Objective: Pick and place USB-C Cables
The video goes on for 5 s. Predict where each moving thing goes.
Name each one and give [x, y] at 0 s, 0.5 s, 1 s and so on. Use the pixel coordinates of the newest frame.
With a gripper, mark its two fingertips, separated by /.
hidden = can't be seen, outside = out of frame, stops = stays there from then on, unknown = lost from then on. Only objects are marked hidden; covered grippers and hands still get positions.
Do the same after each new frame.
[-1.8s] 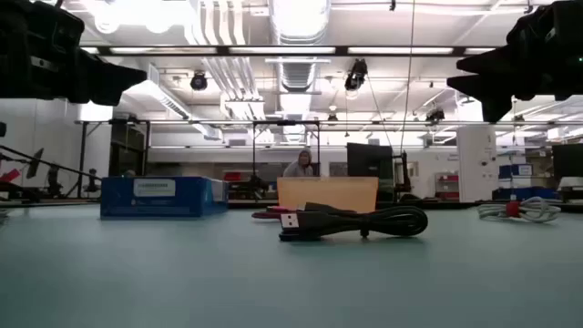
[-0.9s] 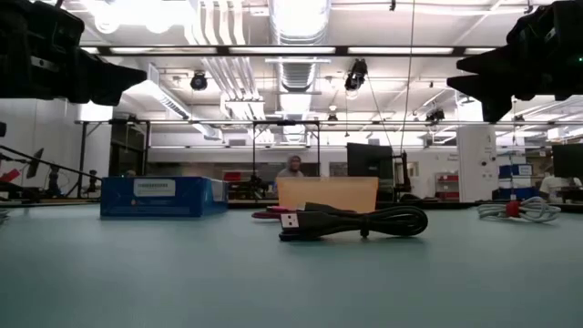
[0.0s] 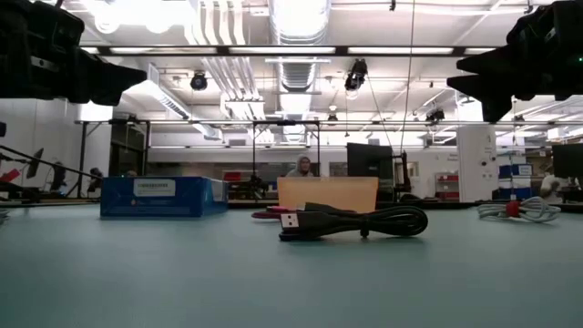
robot's left gripper: [144, 86]/[144, 86] [144, 86]/[144, 86] [144, 86]/[144, 86] [143, 36]/[143, 35] [137, 5]/[136, 5] [163, 72]/[163, 72] [168, 133]/[168, 133] [81, 174]/[81, 174] outside outside outside
robot's right gripper: [459, 84]/[450, 98] [459, 92]/[450, 94] [459, 92]/[450, 93] [459, 84]/[450, 93] [458, 78]/[450, 87] [465, 31]/[460, 38] outside outside [473, 4]/[472, 6] stops

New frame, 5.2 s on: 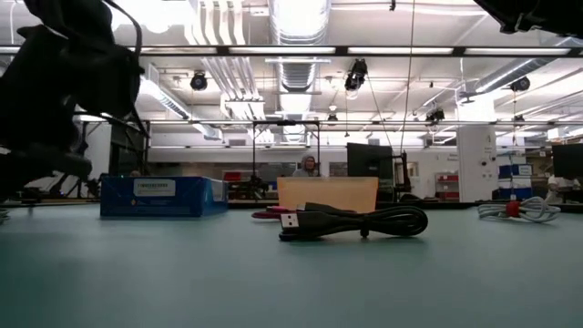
gray coiled cable: [4, 216] [4, 216] [11, 211] [36, 167] [123, 107] [198, 72] [251, 58] [298, 44] [318, 66] [321, 113] [326, 143]
robot's left gripper: outside outside outside [18, 167]/[19, 167] [162, 99]/[162, 98] [237, 58]/[237, 57] [263, 57]/[264, 56] [312, 21]/[313, 20] [350, 51]/[350, 51] [342, 118]/[342, 118] [336, 132]/[336, 132]
robot's right gripper: [472, 6]/[470, 8] [472, 6]/[470, 8] [471, 7]/[470, 9] [470, 10]/[469, 11] [476, 2]/[474, 4] outside outside outside outside stops

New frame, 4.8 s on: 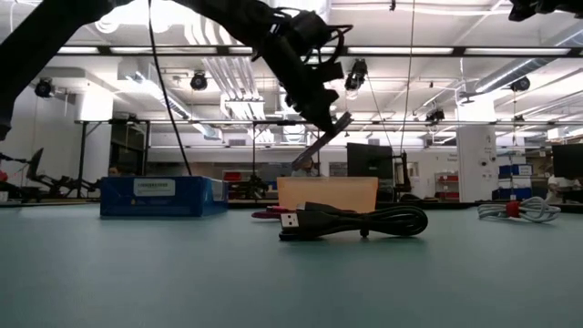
gray coiled cable: [322, 141] [330, 146] [335, 151] [332, 159] [330, 159] [329, 159] [328, 160] [328, 162] [326, 166] [324, 168] [322, 169]
robot's left gripper: [333, 132]/[333, 132] [344, 133]/[344, 133] [342, 145]/[342, 145] [336, 155]/[336, 155] [335, 155]/[335, 155] [332, 155]/[333, 155] [329, 154]/[330, 155] [330, 161]/[331, 161] [329, 163]/[330, 163] [326, 168]/[327, 169] [325, 170]/[326, 171]

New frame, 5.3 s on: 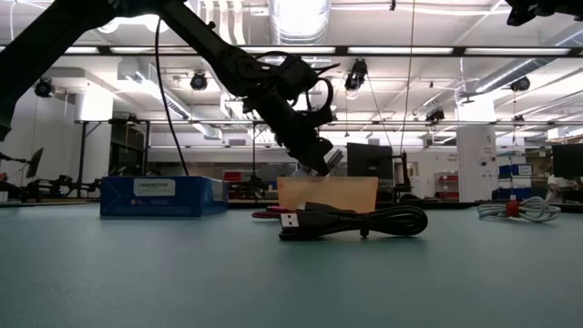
robot's left gripper: [325, 170]/[326, 171] [325, 170]/[326, 171] [325, 170]/[326, 171] [325, 170]/[326, 171] [325, 170]/[326, 171] [324, 170]/[325, 171] [323, 171]/[324, 172] [318, 169]/[323, 173] [323, 145]/[328, 148] [328, 131]/[332, 132] [314, 158]/[317, 160]

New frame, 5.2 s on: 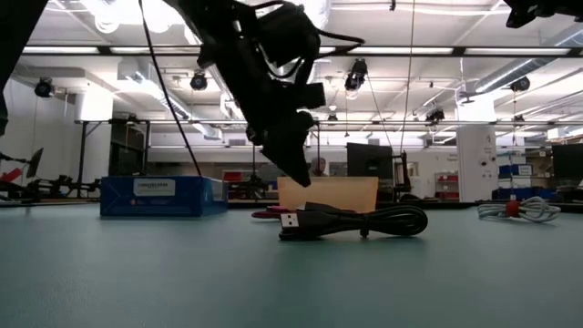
red coiled cable: [303, 214] [303, 214] [303, 214] [303, 214] [305, 209] [332, 162] [333, 150] [326, 149] [319, 148] [326, 137] [337, 123]
robot's left gripper: [301, 180]/[305, 182] [302, 200]/[307, 202] [308, 217]/[313, 220] [309, 219]/[311, 220] [311, 212]/[311, 212] [335, 169]/[335, 169] [352, 99]/[353, 99] [329, 136]/[330, 136] [326, 141]/[326, 141] [325, 142]/[326, 142] [338, 116]/[338, 116]

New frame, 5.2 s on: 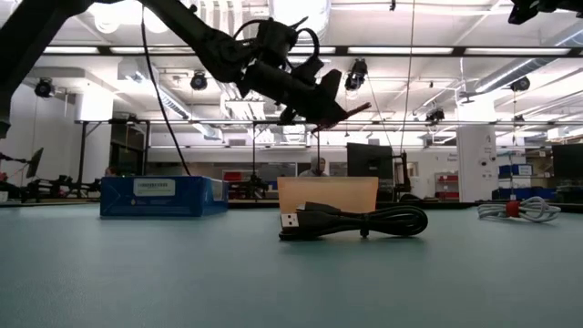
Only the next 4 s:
red coiled cable: [341, 118] [331, 134] [322, 151] [320, 154] [320, 155] [320, 156] [319, 161] [319, 166] [318, 170]
robot's left gripper: [345, 115]/[346, 115] [331, 144]/[332, 144] [330, 147]/[330, 147] [327, 153]/[327, 153] [326, 154]/[327, 154] [326, 154]/[326, 154] [326, 154]/[326, 154] [325, 166]/[326, 166] [320, 172]/[321, 172]

